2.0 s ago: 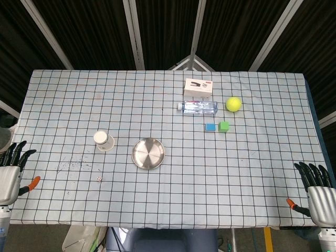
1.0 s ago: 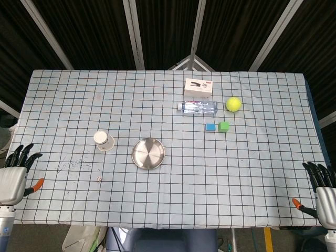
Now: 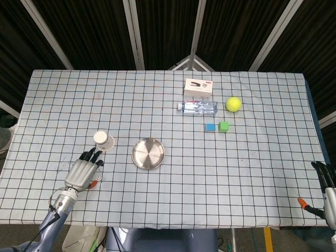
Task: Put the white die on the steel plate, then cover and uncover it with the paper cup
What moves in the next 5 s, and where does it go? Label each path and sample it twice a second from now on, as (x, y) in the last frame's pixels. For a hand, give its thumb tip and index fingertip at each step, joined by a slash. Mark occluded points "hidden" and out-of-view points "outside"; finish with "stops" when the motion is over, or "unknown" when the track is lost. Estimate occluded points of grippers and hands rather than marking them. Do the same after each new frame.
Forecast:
white die: (99, 179) (99, 179) (99, 179) (99, 179) (100, 179) (108, 177) (132, 165) (145, 152) hidden (156, 148) (156, 148)
left robot hand: (97, 182)/(103, 164) (100, 183)/(105, 172) (99, 182)/(102, 174) (98, 182)/(101, 176) (99, 182)/(102, 177) (107, 180)/(110, 173) (131, 167)/(135, 161) (145, 155)/(150, 145) (148, 158)/(157, 141) (143, 159)/(155, 132) (112, 144)/(120, 115)

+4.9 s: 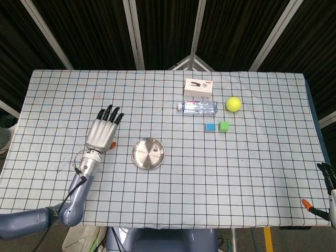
white paper cup: (104, 141) (104, 141) (104, 141) (104, 141) (104, 141) (102, 143) (101, 144) stops
left robot hand: (116, 143)/(124, 114) (98, 150)/(105, 120) (96, 149)/(102, 126) (99, 149)/(105, 128) (102, 150)/(107, 132) (102, 151)/(107, 136) (99, 152)/(104, 136) (95, 153)/(100, 131) (96, 152)/(102, 133) (95, 153)/(100, 137) (96, 153)/(101, 138)

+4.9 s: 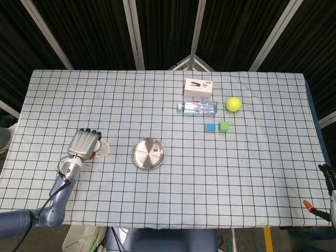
white paper cup: (99, 147) (108, 144) (134, 148) (154, 151) (155, 150) (153, 151) (153, 151) (150, 153) (148, 155) (145, 151) (146, 147)
left robot hand: (95, 153)/(99, 139) (102, 150)/(106, 135) (130, 154)/(135, 139) (151, 157)/(156, 142) (151, 155)/(157, 141) (150, 156)/(155, 142) (150, 157)/(155, 143) (148, 160)/(154, 145) (147, 162)/(152, 148) (144, 158)/(150, 143) (144, 153)/(152, 138)
right robot hand: (303, 201)/(319, 165) (303, 201)/(318, 165) (307, 200)/(323, 165) (309, 200)/(327, 165) (308, 200)/(326, 165) (307, 200)/(325, 165) stops

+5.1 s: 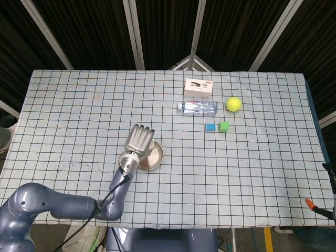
white paper cup: (146, 146) (160, 149) (151, 154) (155, 159) (155, 163) (150, 161) (150, 153) (156, 156) (142, 161) (144, 155) (127, 144)
round steel plate: (147, 154) (152, 156) (152, 156) (155, 161) (156, 164) (151, 162) (147, 159) (148, 158) (142, 159) (139, 160) (139, 161)
left robot hand: (144, 153)/(153, 137) (155, 155)/(164, 140) (148, 160)/(157, 145) (152, 165)/(161, 152) (153, 169)/(161, 156) (146, 167)/(155, 153) (145, 160)/(156, 145) (151, 162)/(162, 148) (139, 168)/(147, 154) (139, 162)/(148, 147) (122, 152)/(129, 137)

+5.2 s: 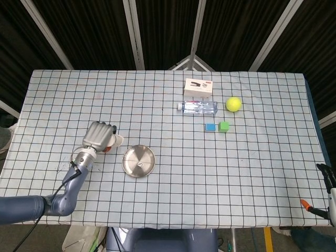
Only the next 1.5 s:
white paper cup: (114, 140) (91, 142) stops
left robot hand: (110, 148)/(114, 133) (89, 150)/(91, 134) (94, 154)/(101, 123) (67, 165)/(68, 139)

